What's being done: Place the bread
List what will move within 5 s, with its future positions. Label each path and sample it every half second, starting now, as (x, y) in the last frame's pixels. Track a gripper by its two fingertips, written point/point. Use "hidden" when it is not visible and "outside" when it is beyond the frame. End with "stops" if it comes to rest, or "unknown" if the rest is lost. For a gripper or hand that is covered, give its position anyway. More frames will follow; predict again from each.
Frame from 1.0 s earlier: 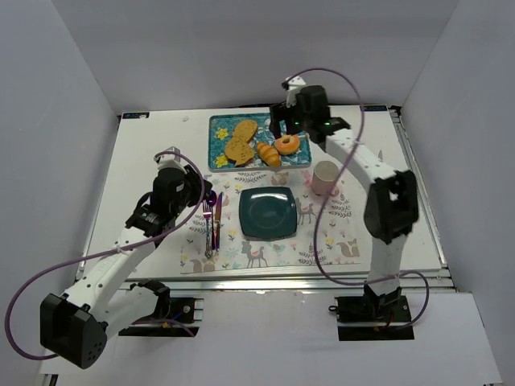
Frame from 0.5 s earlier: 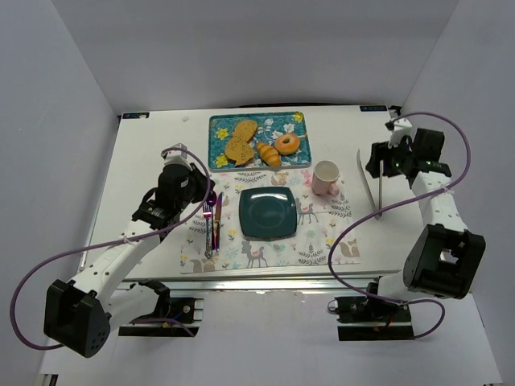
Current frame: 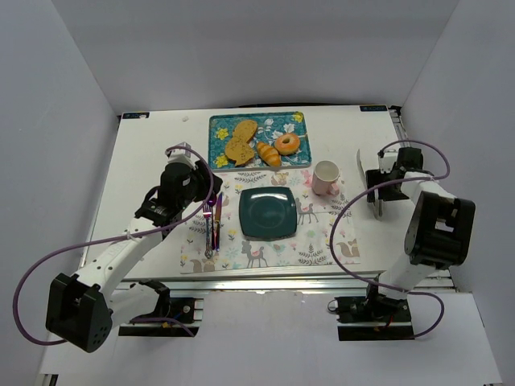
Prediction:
metal tongs: (373, 183) (373, 182) (358, 161) (316, 122) (281, 132) (275, 132) (277, 134) (273, 138) (272, 140) (273, 139) (283, 128)
bread slice: (244, 132) (244, 132) (244, 132) (244, 132) (244, 132) (244, 132) (244, 132) (244, 132) (244, 131) (244, 126) (249, 112)
robot's right gripper: (368, 199)/(390, 197) (371, 190)/(380, 190) (367, 175)/(369, 174) (312, 132)/(316, 129) (281, 141)/(285, 141) (276, 137)/(281, 139) (277, 138)/(283, 141) (273, 141)/(280, 145) (272, 143)/(277, 147) (270, 146)/(273, 148) (283, 123)/(285, 126)

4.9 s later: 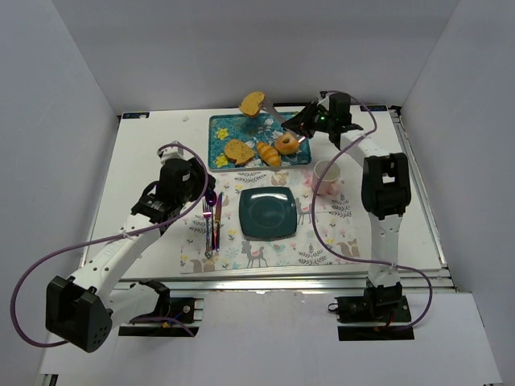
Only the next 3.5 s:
metal tongs: (282, 121) (289, 156) (306, 213) (313, 209) (313, 203) (340, 163) (374, 172) (371, 183)
bread slice: (252, 104) (239, 146) (256, 215) (267, 211) stops
robot's right gripper: (281, 125)/(283, 128) (292, 159)/(294, 158) (313, 225)/(315, 223) (319, 214)/(321, 213) (317, 210)/(322, 206) (332, 171)/(332, 170) (373, 186)/(375, 186) (366, 193)/(389, 190)

